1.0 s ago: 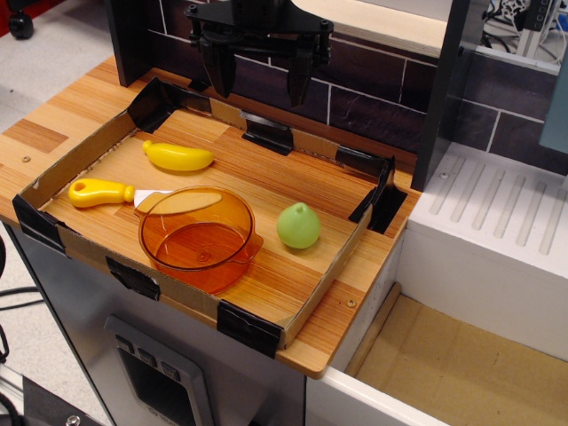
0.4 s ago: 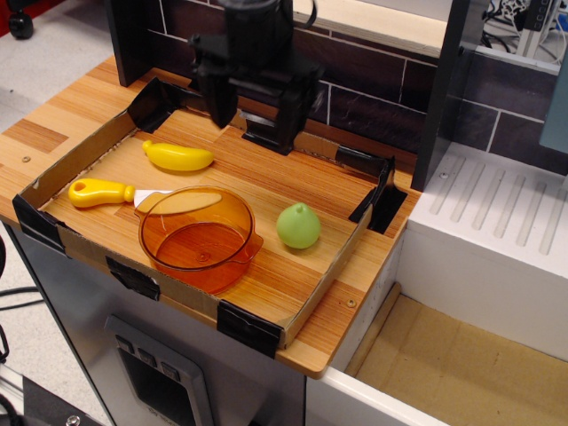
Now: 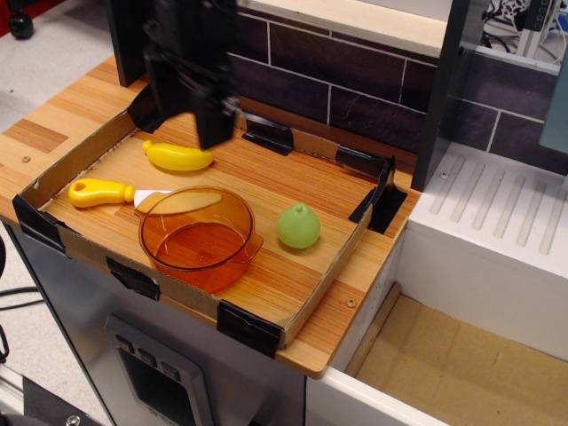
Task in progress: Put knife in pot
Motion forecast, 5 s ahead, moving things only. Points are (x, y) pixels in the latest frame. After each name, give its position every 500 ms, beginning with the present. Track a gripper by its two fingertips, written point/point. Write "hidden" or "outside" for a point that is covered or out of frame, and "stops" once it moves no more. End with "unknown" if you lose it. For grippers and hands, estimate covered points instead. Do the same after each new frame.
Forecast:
toy knife with yellow handle: (144, 196) (144, 196) (144, 196) (144, 196) (144, 196) (145, 198) (158, 181) (182, 130) (219, 139) (244, 187) (249, 216)
black robot gripper: (169, 118)/(215, 146) (127, 111)/(133, 157) (106, 116)/(106, 168) (108, 148)/(105, 197) (106, 176)/(98, 222) (105, 188)/(102, 215) (117, 176)/(116, 199) (138, 130)/(139, 152) (177, 144)/(179, 165) (203, 193)/(206, 215) (206, 209)/(211, 242)

